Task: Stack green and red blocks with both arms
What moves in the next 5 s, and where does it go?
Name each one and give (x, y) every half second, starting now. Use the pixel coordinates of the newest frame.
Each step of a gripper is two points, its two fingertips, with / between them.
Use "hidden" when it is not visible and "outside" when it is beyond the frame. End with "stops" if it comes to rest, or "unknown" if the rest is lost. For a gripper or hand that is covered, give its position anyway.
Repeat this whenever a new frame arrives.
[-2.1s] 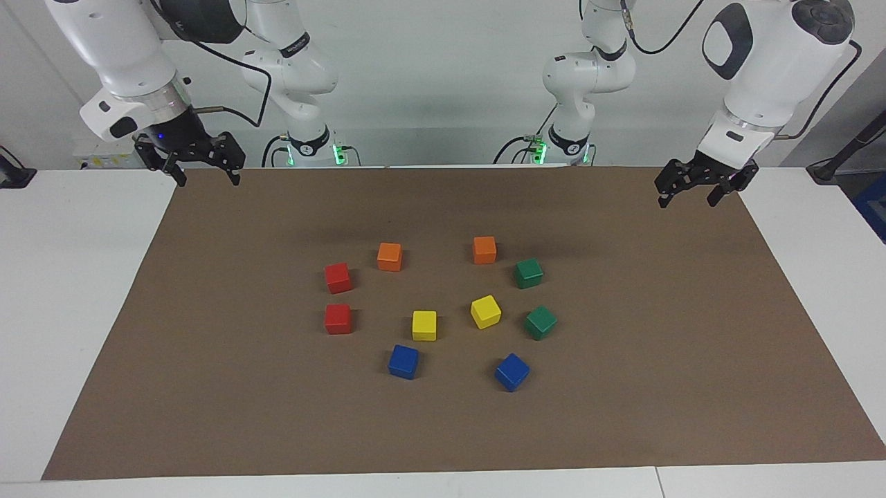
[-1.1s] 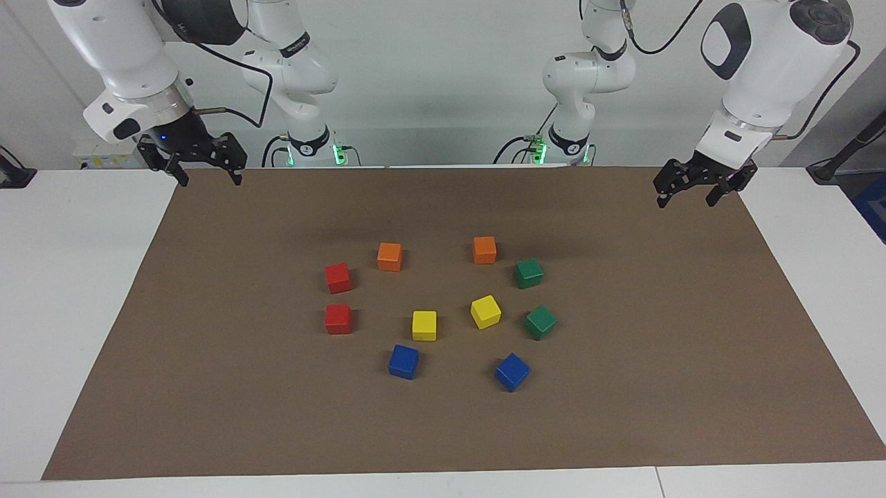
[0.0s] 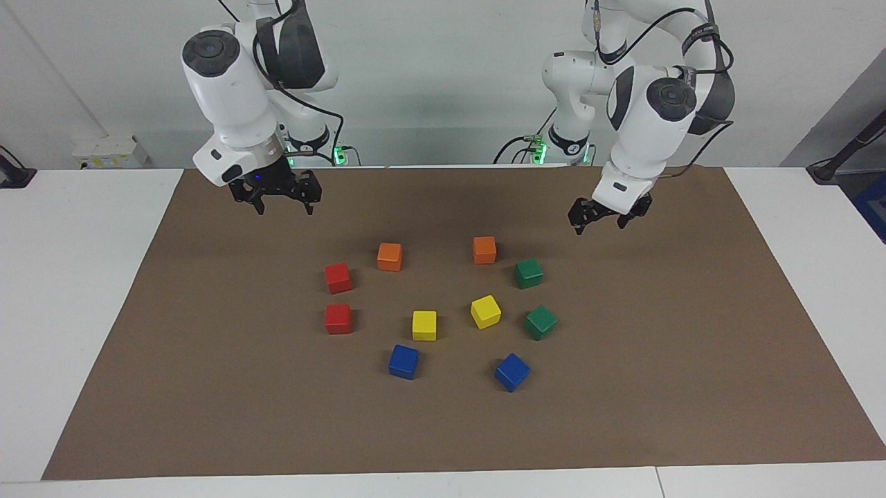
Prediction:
red block: (338, 278) (338, 278) (338, 278) (338, 278) (338, 278) (338, 278) (338, 278) (338, 279) (337, 276) (291, 269) (250, 276)
green block: (527, 273) (527, 273) (527, 273) (527, 273) (527, 273) (527, 273) (528, 273) (532, 273) (587, 264) (653, 259) (656, 260)
robot's left gripper: (581, 232)/(620, 226) (560, 243)/(594, 232) (541, 254)/(573, 242) (513, 265)/(546, 255) (506, 270)/(539, 261) (509, 273)/(541, 264) (510, 276)/(541, 266) (519, 278)/(537, 271) (571, 266)/(590, 261) (644, 258)/(664, 257) (644, 259)/(665, 260)
robot's right gripper: (263, 211)/(308, 211) (289, 230)/(332, 228) (294, 244)/(336, 239) (308, 257)/(347, 250) (312, 265)/(350, 259) (314, 271)/(352, 265) (317, 278)/(354, 271) (320, 283)/(355, 277) (327, 280)/(348, 277) (285, 270)/(309, 269) (238, 277)/(262, 277)

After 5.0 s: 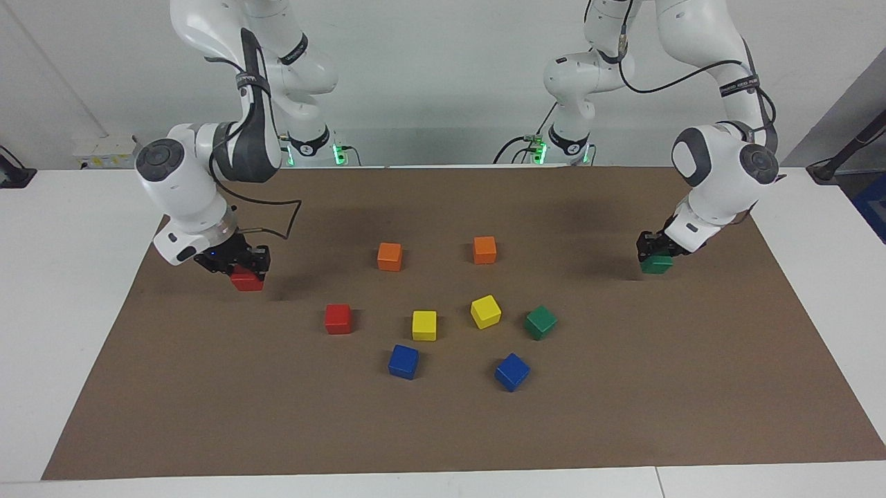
red block: (246, 277) (249, 288) (248, 292) (249, 297) stops
green block: (656, 260) (649, 261) (646, 261) (643, 261) (640, 261) (638, 260) (638, 260) (638, 260) hidden hidden (638, 260)
robot's left gripper: (643, 259)/(664, 259) (637, 260)/(657, 260) (635, 262)/(654, 260) (631, 262)/(650, 260) (628, 261)/(650, 259) (630, 262)/(663, 258) (624, 275)/(657, 265) (603, 299)/(633, 282) (569, 333)/(597, 310) (557, 339)/(583, 315) (530, 338)/(555, 315)
robot's right gripper: (237, 278)/(261, 278) (241, 289)/(264, 287) (239, 294)/(262, 291) (238, 300)/(261, 297) (240, 300)/(262, 297) (239, 302)/(262, 299) (241, 303)/(264, 300) (242, 303)/(264, 300) (235, 303)/(269, 298) (245, 285)/(289, 281) (295, 283)/(341, 281)

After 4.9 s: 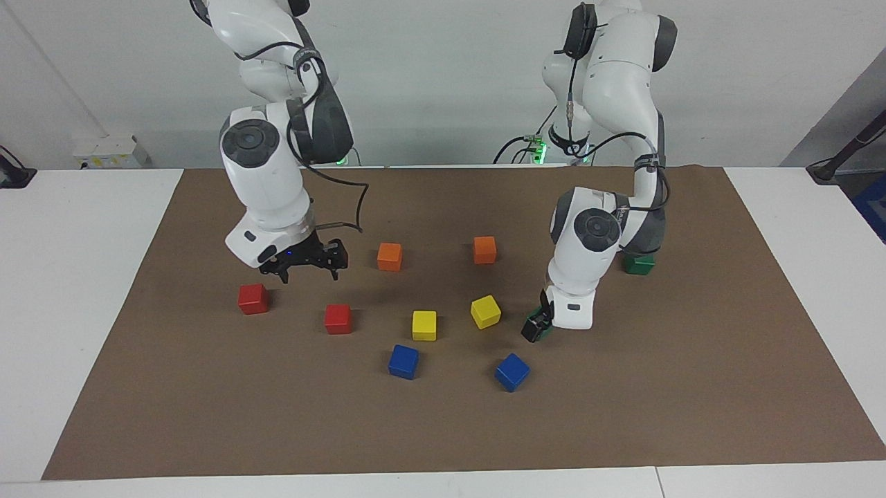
red block: (338, 320) (338, 320) (338, 320) (338, 320) (338, 320) (338, 320) (337, 321) (300, 307) (251, 296) (241, 294) (243, 290)
green block: (540, 322) (540, 322) (542, 323) (597, 295) (638, 261) (650, 250) stops
robot's left gripper: (533, 339)/(559, 316) (529, 337)/(554, 314) (537, 332)/(552, 319) (584, 307)/(602, 296) (633, 259)/(655, 256) (635, 251)/(657, 252) stops
robot's right gripper: (288, 280)/(334, 277) (310, 298)/(354, 294) (298, 303)/(341, 301) (308, 306)/(350, 306) (312, 310)/(352, 310) (316, 317)/(356, 316) (326, 322)/(349, 321) (298, 313)/(323, 312) (233, 293)/(258, 289) stops

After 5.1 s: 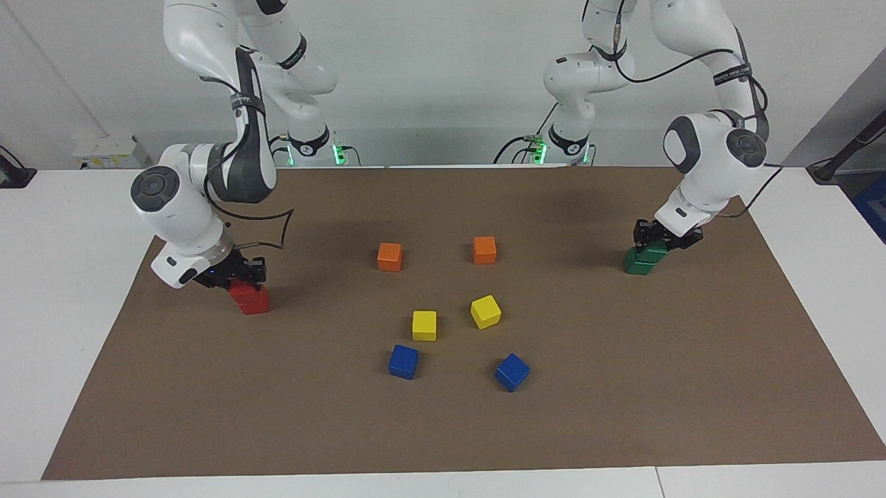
robot's left gripper: (641, 250)/(662, 253) (640, 250)/(661, 253) (640, 250)/(661, 253) (635, 248)/(671, 252) (646, 247)/(684, 250) (665, 210)/(707, 213) (674, 180)/(717, 181) (682, 186)/(725, 186) (666, 199)/(709, 198) stops
robot's right gripper: (233, 290)/(257, 288) (234, 285)/(257, 283) (232, 289)/(255, 287) (234, 289)/(257, 287) (234, 290)/(258, 287) (235, 290)/(258, 287) (235, 293)/(258, 290) (234, 293)/(259, 289) (225, 291)/(266, 286) (215, 265)/(262, 258) (207, 221)/(256, 215)

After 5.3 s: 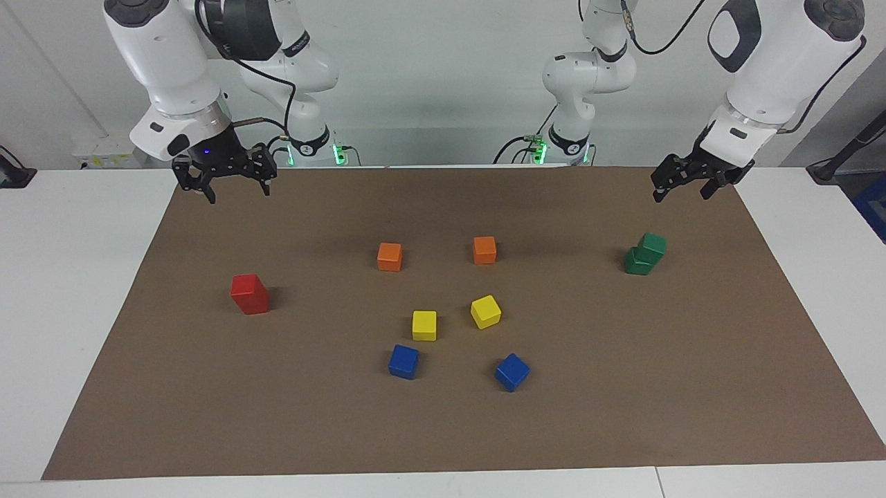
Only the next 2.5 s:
robot's right gripper: (214, 200)/(265, 193) (206, 196)/(256, 190) (193, 194)/(244, 189) stops

